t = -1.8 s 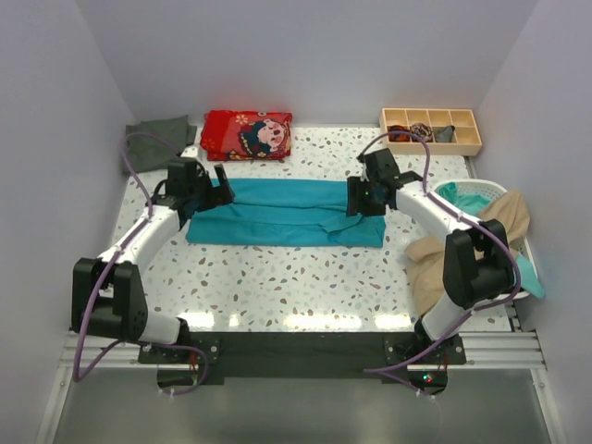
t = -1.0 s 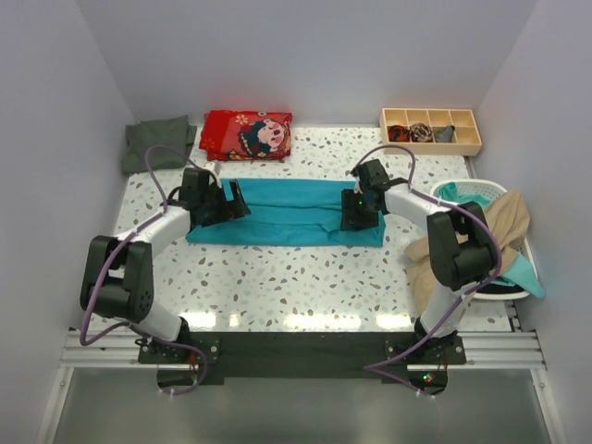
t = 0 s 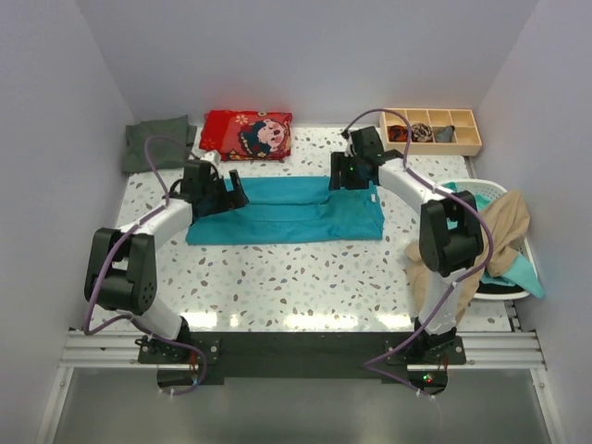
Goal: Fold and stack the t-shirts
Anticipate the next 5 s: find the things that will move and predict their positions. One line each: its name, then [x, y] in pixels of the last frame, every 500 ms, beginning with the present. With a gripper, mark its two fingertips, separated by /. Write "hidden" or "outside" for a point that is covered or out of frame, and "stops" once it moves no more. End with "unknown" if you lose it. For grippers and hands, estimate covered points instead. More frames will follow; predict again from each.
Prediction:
teal t-shirt: [287, 210] [287, 210] [289, 215] [290, 235] [287, 240] [285, 241] [283, 241] [279, 244] [287, 243] [313, 236] [313, 239]
robot's left gripper: [221, 207]/[248, 201] [223, 198]/[249, 192] [227, 221]/[253, 214] [245, 279]/[270, 275] [249, 252]/[277, 251] [249, 229]/[280, 229] [251, 228]/[281, 228] [251, 230]/[280, 230] [254, 242]/[282, 242] [287, 251]/[313, 255] [285, 254]/[312, 258]
robot's right gripper: [330, 188]/[347, 188] [332, 201]/[348, 201] [329, 195]/[345, 195] [313, 183]/[329, 182] [301, 178]/[316, 177] [324, 188]/[342, 185] [313, 204]/[330, 198] [305, 211]/[323, 203] [304, 199]/[322, 193] [326, 175]/[345, 173] [318, 176]/[337, 172]

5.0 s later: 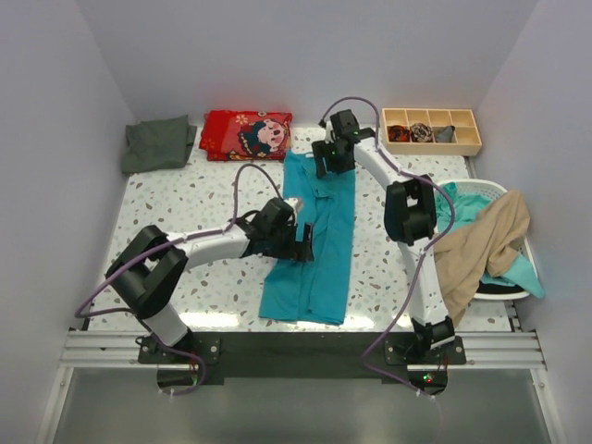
robot's left gripper: [285, 254]/[312, 258] [283, 183]/[309, 185] [308, 181]/[330, 186] [308, 171]/[328, 177] [309, 172]/[329, 178] [256, 182]/[286, 184] [237, 264]/[263, 263] [247, 296]/[269, 296] [265, 306]/[273, 306] [271, 311]/[271, 311] [275, 318]/[275, 318]
robot's right gripper: [318, 176]/[337, 172] [330, 194]/[351, 189] [325, 245]/[344, 240] [323, 285]/[341, 280] [330, 284]/[350, 278] [344, 278]/[374, 278] [340, 296]/[362, 301] [338, 301]/[359, 305] [333, 309]/[347, 311] [345, 310]/[345, 310] [349, 314]/[349, 314]

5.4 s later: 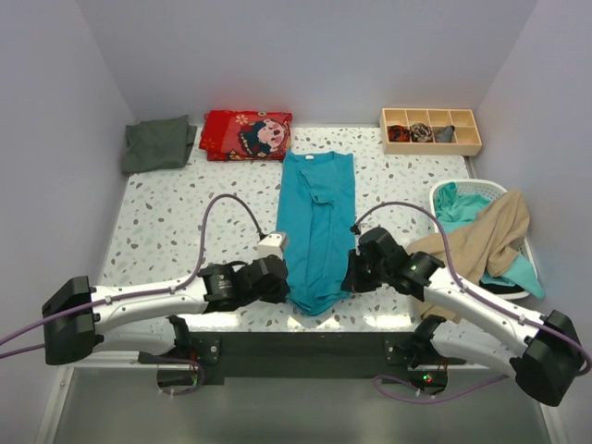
teal t-shirt: [316, 231] [316, 217] [316, 213] [316, 210] [315, 209] [315, 209] [315, 209] [316, 207] stops
robot's left gripper: [288, 288]/[288, 288] [277, 253]/[277, 253] [283, 236]/[283, 236] [273, 217]/[292, 218] [275, 202]/[297, 206] [287, 233]/[305, 237] [290, 227]/[308, 231] [282, 220]/[301, 223] [269, 218]/[289, 221] [266, 239]/[287, 243] [275, 258]/[291, 262]
robot's right gripper: [343, 287]/[343, 287] [340, 259]/[341, 259] [346, 241]/[347, 241] [339, 224]/[354, 221] [331, 219]/[347, 216] [319, 241]/[335, 238] [325, 235]/[341, 232] [334, 226]/[351, 224] [341, 227]/[362, 224] [354, 235]/[377, 236] [346, 254]/[367, 258]

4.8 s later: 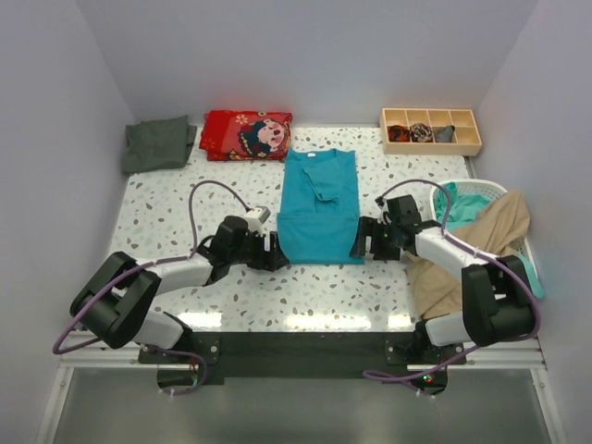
teal t-shirt: [320, 207] [320, 207] [320, 219] [319, 237] [316, 235] [315, 219] [311, 202] [308, 188] stops
robot's left gripper: [270, 256]/[288, 261] [286, 256]/[296, 259] [288, 259]/[289, 259] [292, 303]/[292, 303] [288, 276]/[288, 277] [281, 235]/[282, 235] [279, 204]/[280, 204] [261, 159]/[283, 157] [268, 185]/[290, 185] [263, 180]/[286, 180] [266, 178]/[284, 177]
robot's right gripper: [350, 254]/[372, 257] [340, 249]/[354, 253] [349, 258]/[349, 258] [352, 287]/[353, 287] [355, 273]/[355, 273] [341, 230]/[342, 230] [335, 196]/[336, 196] [328, 151]/[339, 152] [333, 158]/[350, 158] [328, 174]/[343, 175] [327, 174]/[338, 174]

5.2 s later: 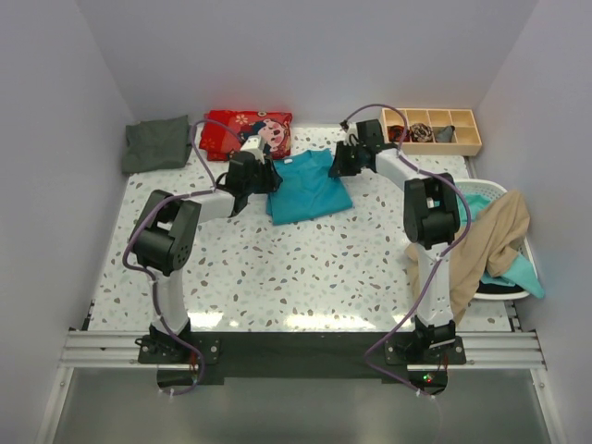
teal t-shirt: [308, 188] [307, 183] [305, 170] [306, 172] [305, 173] [307, 177] [303, 213] [300, 233] stops
robot's left gripper: [270, 179]/[281, 179] [275, 167]/[276, 167] [266, 154]/[268, 154] [250, 164]/[271, 160] [262, 140]/[284, 140] [286, 173]/[304, 172] [284, 210]/[304, 211] [282, 184]/[304, 188] [281, 197]/[303, 201] [270, 199]/[291, 201] [265, 187]/[287, 189]
robot's right gripper: [329, 174]/[331, 174] [329, 166]/[329, 166] [321, 137]/[324, 137] [319, 154]/[339, 153] [316, 137]/[335, 133] [303, 166]/[319, 164] [303, 211]/[320, 207] [307, 215]/[327, 209] [316, 213]/[337, 208] [333, 212]/[354, 209] [344, 195]/[368, 191]

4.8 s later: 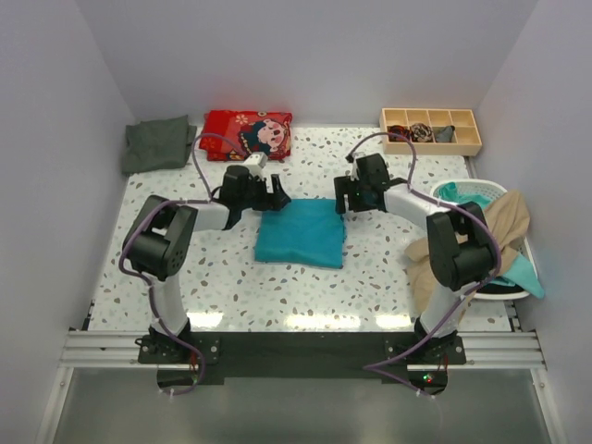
teal t-shirt: [301, 232] [301, 232] [301, 232] [299, 232] [298, 233] [298, 234] [298, 234] [298, 234] [317, 236] [319, 214] [313, 188]
robot's left gripper: [269, 197]/[289, 199] [256, 189]/[278, 191] [273, 233]/[293, 237] [268, 253]/[288, 257] [257, 228]/[280, 232] [244, 226]/[269, 227] [243, 240]/[271, 241] [252, 234]/[278, 236] [285, 236]/[291, 237] [306, 211]/[306, 211] [282, 152]/[282, 152]
robot's right gripper: [337, 209]/[360, 206] [349, 209]/[373, 206] [316, 229]/[338, 223] [313, 248]/[334, 243] [296, 249]/[315, 244] [279, 262]/[296, 256] [303, 234]/[328, 223] [335, 234]/[363, 226] [343, 231]/[371, 224] [345, 231]/[374, 224] [348, 233]/[376, 226]

